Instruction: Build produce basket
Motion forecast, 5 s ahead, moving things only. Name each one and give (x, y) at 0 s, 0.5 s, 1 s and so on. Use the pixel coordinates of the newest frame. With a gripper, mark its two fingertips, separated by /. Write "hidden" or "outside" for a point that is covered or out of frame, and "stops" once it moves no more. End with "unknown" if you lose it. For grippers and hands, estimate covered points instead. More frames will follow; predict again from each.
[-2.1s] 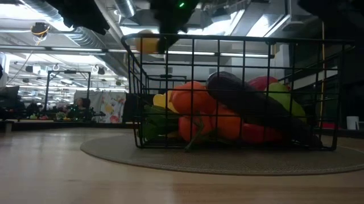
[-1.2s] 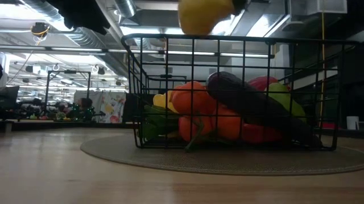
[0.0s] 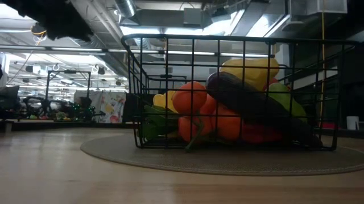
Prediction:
robot's left gripper: (92, 40)/(95, 35) (95, 24)/(93, 17) (96, 31)/(95, 25) (96, 31)/(95, 25) (96, 31)/(95, 25) (96, 31)/(95, 25) (94, 40)/(94, 31) (98, 58)/(92, 49) (96, 64)/(86, 56) stops
robot's right gripper: outside outside outside (333, 0)/(327, 4) (336, 19)/(330, 22) (344, 22)/(339, 25) (341, 23)/(335, 25) stops

